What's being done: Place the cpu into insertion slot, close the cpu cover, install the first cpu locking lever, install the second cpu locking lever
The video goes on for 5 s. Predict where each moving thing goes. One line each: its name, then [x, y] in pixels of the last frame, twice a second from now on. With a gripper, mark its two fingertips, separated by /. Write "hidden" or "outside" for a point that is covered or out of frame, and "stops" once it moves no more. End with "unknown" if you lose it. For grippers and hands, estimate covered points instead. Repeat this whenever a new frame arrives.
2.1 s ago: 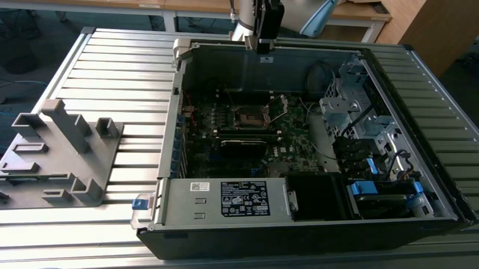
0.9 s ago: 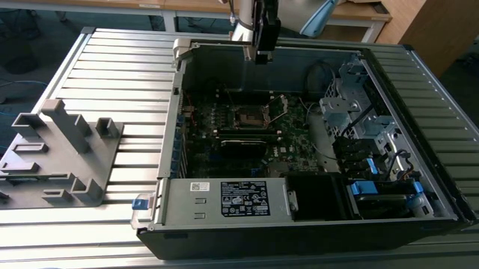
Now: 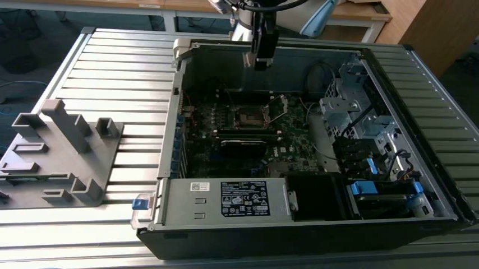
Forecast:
silver cpu chip: [257, 61] [257, 64] [256, 66] [256, 67] [256, 67] [256, 71] [255, 75] [254, 78] [254, 81] [254, 84] [253, 87]
gripper: [259, 70]/[257, 56] [259, 74]/[256, 60] [258, 77]/[256, 63] [258, 77]/[256, 63] [258, 78]/[256, 63] [257, 81]/[255, 66] [257, 84]/[255, 70] [256, 88]/[254, 73] [255, 91]/[253, 77] [255, 94]/[253, 80] [254, 97]/[252, 83]

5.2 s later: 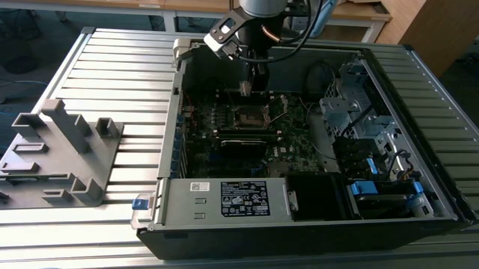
silver cpu chip: [253, 89] [252, 92] [252, 94] [251, 95] [251, 96] [251, 96] [251, 97] [251, 98] [250, 100] [250, 103] [250, 105]
gripper: [254, 99]/[252, 84] [253, 102]/[252, 87] [253, 104]/[251, 90] [253, 105]/[251, 91] [253, 106]/[251, 91] [253, 107]/[251, 92] [253, 107]/[251, 92] [253, 107]/[251, 92] [252, 109]/[251, 95] [252, 112]/[250, 98] [251, 115]/[250, 100]

